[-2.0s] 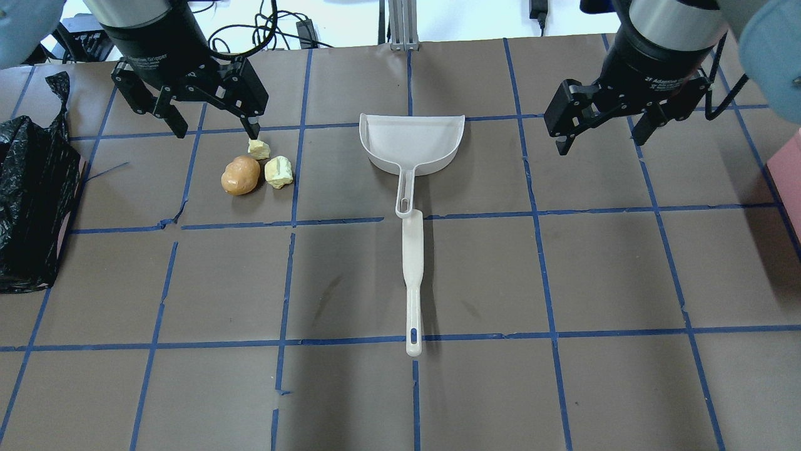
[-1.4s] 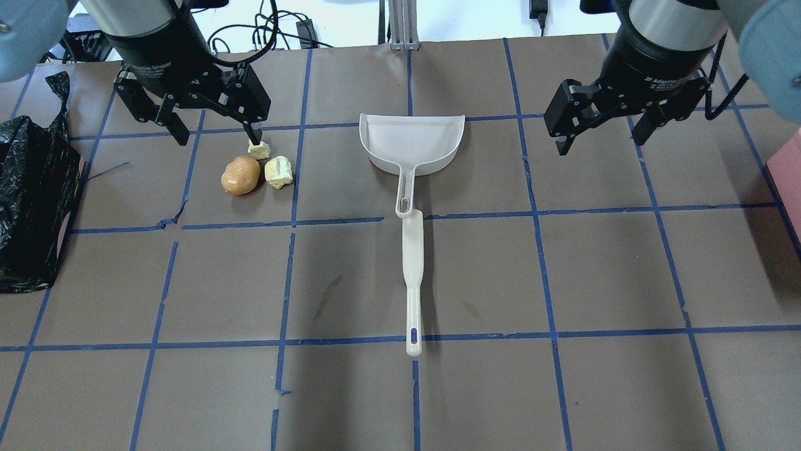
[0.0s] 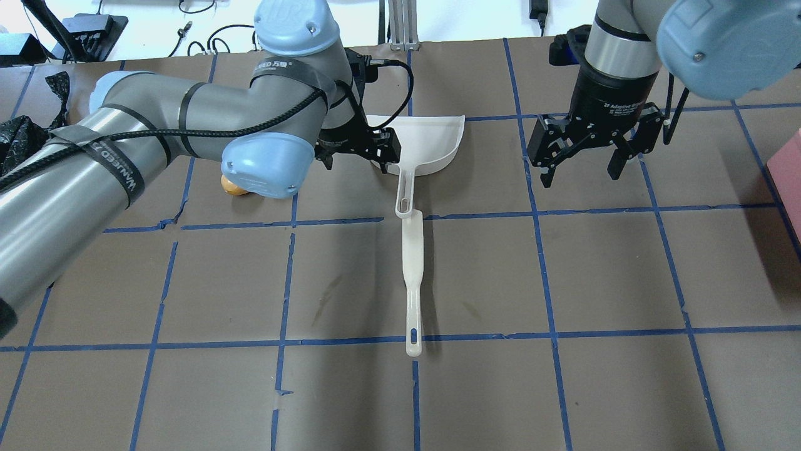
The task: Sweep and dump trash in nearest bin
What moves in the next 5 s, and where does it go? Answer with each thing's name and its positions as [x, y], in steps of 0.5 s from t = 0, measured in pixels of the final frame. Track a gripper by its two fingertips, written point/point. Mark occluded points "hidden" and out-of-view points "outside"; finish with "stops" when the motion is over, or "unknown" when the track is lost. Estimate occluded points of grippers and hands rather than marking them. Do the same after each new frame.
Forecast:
white dustpan: [411, 152] [411, 152] [411, 152] [411, 152] [411, 152] [407, 136] [403, 114] [398, 93] [361, 76] [302, 81] [247, 99]
white hand brush: [413, 281] [413, 281] [413, 281] [413, 281] [413, 281] [413, 281] [413, 281] [413, 281] [413, 281] [411, 274] [394, 259]
robot's left gripper: [334, 167]/[384, 169] [362, 170]/[410, 173] [381, 187]/[426, 192] [384, 202]/[426, 206] [391, 204]/[428, 207] [395, 205]/[424, 207] [401, 197]/[417, 198] [382, 152]/[398, 153] [315, 121]/[331, 123] [243, 121]/[258, 126] [163, 144]/[174, 151]
robot's right gripper: [548, 183]/[610, 176] [547, 217]/[608, 215] [511, 260]/[571, 264] [458, 300]/[520, 303] [427, 314]/[485, 314] [409, 324]/[461, 324] [393, 325]/[441, 322] [392, 320]/[434, 318] [397, 320]/[427, 317] [405, 317]/[419, 316] [403, 287]/[417, 286]

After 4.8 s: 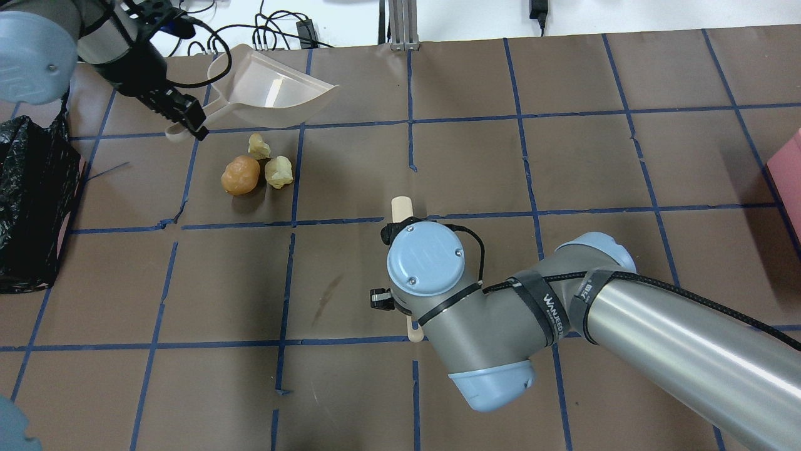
white dustpan: [262, 90] [222, 113] [183, 136] [146, 160] [134, 178] [149, 178] [180, 174] stops
white hand brush: [408, 267] [370, 246] [332, 225] [295, 210] [270, 219] [265, 216] [261, 209] [255, 196] [245, 188] [236, 183] [213, 200]
brown bread roll: [240, 175] hidden hidden hidden hidden hidden hidden hidden hidden hidden [168, 193]
smaller pale yellow food chunk: [259, 147] hidden hidden hidden hidden hidden hidden hidden [248, 134] [238, 128] [258, 127]
robot's left gripper: [192, 134]/[205, 140] [118, 161]/[127, 169] [60, 178]/[66, 188] [53, 171]/[53, 185] [42, 178]/[38, 192] [66, 169]/[62, 182] [96, 170]/[93, 183] stops
robot's right gripper: [405, 304]/[419, 303] [390, 260]/[405, 263] [325, 234]/[338, 239] [265, 238]/[276, 245] [239, 242]/[248, 250] [237, 239]/[246, 246] [235, 232]/[245, 238] [233, 222]/[244, 228] [231, 217]/[243, 221] [229, 217]/[242, 218] [207, 237]/[220, 235]

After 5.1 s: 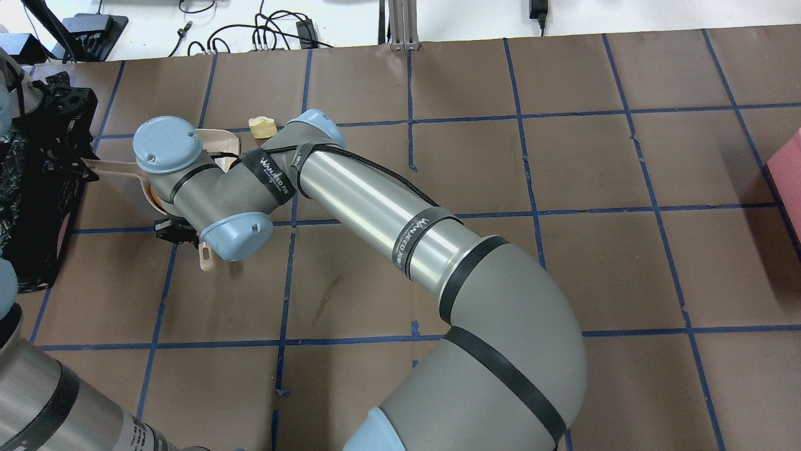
white dustpan: [184, 177] [186, 174] [187, 172] [189, 165] [192, 160] [196, 155] [199, 150] [200, 152] [201, 151] [206, 148] [206, 145]
white hand brush: [209, 203] [208, 215] [222, 211] [245, 199] [258, 178] [269, 156] [279, 136] [248, 156] [223, 165] [257, 142] [303, 135]
brown bread roll: [168, 193] hidden hidden [192, 187] [197, 182] [202, 177] [208, 173] stops
larger pale yellow food chunk: hidden [194, 159] hidden hidden hidden hidden [196, 134] [196, 137] [189, 144] stops
smaller pale yellow food chunk: [262, 127] [259, 129] [259, 129] hidden hidden hidden [256, 129] hidden hidden hidden [227, 149]
robot's left gripper: [101, 171]/[97, 184] [108, 170]/[105, 183] [112, 169]/[109, 181] [114, 164]/[111, 177] [109, 160]/[107, 173] [113, 158]/[113, 171] [120, 158]/[120, 171] [121, 159]/[121, 171] [121, 159]/[121, 171] [128, 157]/[128, 169] [129, 159]/[129, 171]
robot's right gripper: [200, 243]/[214, 241] [199, 258]/[213, 256] [219, 258]/[233, 256] [245, 252]/[259, 249] [280, 218]/[293, 214] [311, 176]/[323, 173] [294, 175]/[306, 171] [268, 194]/[279, 188] [243, 200]/[254, 194] [270, 184]/[281, 178] [315, 174]/[328, 168]

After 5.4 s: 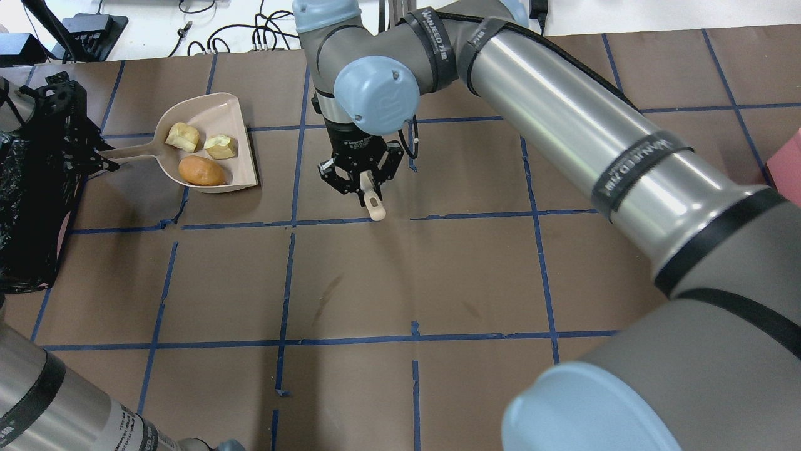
white dustpan: [199, 144] [156, 130] [94, 129] [33, 151] [2, 179] hidden hidden hidden hidden hidden hidden
white hand brush: [354, 150] [398, 214] [414, 259] [409, 278] [404, 283] [402, 287] stops
brown bread roll: [202, 170] [163, 160] [103, 161] [61, 167] hidden hidden [1, 220] hidden hidden hidden hidden
larger pale yellow food chunk: [183, 137] [141, 125] [74, 126] [28, 132] hidden hidden hidden hidden hidden hidden hidden
smaller pale yellow food chunk: [220, 147] [181, 132] [120, 132] [78, 137] hidden hidden hidden [5, 222] hidden hidden hidden
robot's left gripper: [118, 160]/[119, 172] [77, 157]/[79, 169] [7, 162]/[10, 176] outside outside outside outside outside outside outside outside
robot's right gripper: [365, 204]/[378, 200] [403, 267]/[418, 266] [415, 311]/[431, 310] [401, 319]/[416, 318] [396, 324]/[410, 323] [395, 326]/[410, 325] [398, 325]/[413, 325] [393, 328]/[422, 327] [382, 306]/[432, 304] [405, 235]/[459, 232] [482, 157]/[539, 153]

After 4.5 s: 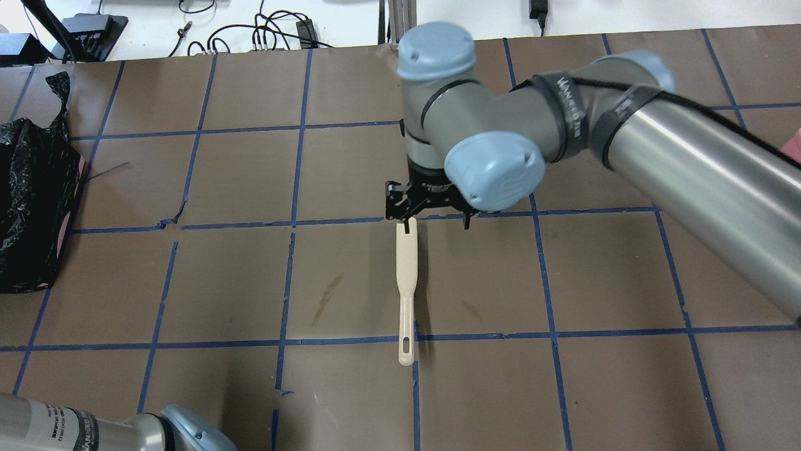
white dustpan: hidden hidden [2, 120] [68, 105] [146, 94] [217, 89] [287, 85] [328, 86] [363, 93] [395, 105] [404, 122]
robot's left gripper: outside outside outside outside [73, 106]/[74, 122] [159, 114]/[163, 129] [217, 113]/[226, 125] [265, 125]/[278, 133] [328, 136]/[344, 139] [374, 153]/[390, 154] [390, 173]/[406, 174]
robot's right gripper: [409, 230]/[463, 227] [486, 154]/[544, 149] [518, 133]/[583, 125] [521, 144]/[586, 134] [522, 147]/[587, 137] [519, 146]/[585, 137] stops

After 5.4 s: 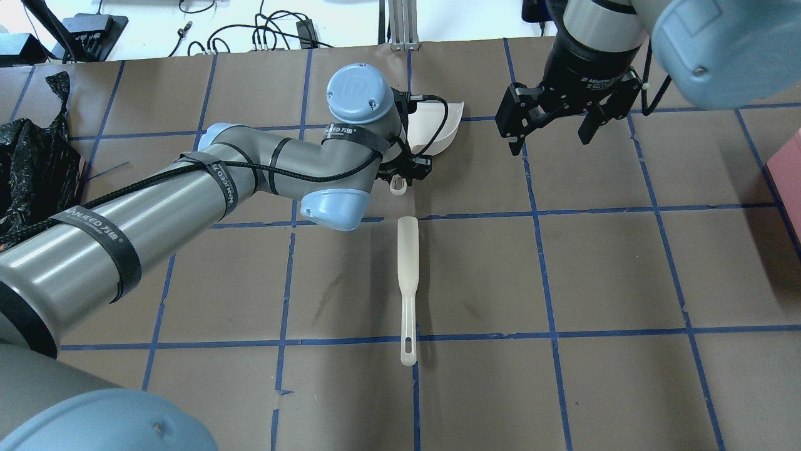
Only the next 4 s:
robot's left gripper: [396, 182]/[411, 182] [400, 187]/[416, 187] [399, 199]/[415, 200] [385, 189]/[419, 190] [304, 164]/[350, 164] [223, 146]/[279, 146] [185, 137]/[250, 137] [178, 146]/[244, 146] [170, 143]/[238, 141]

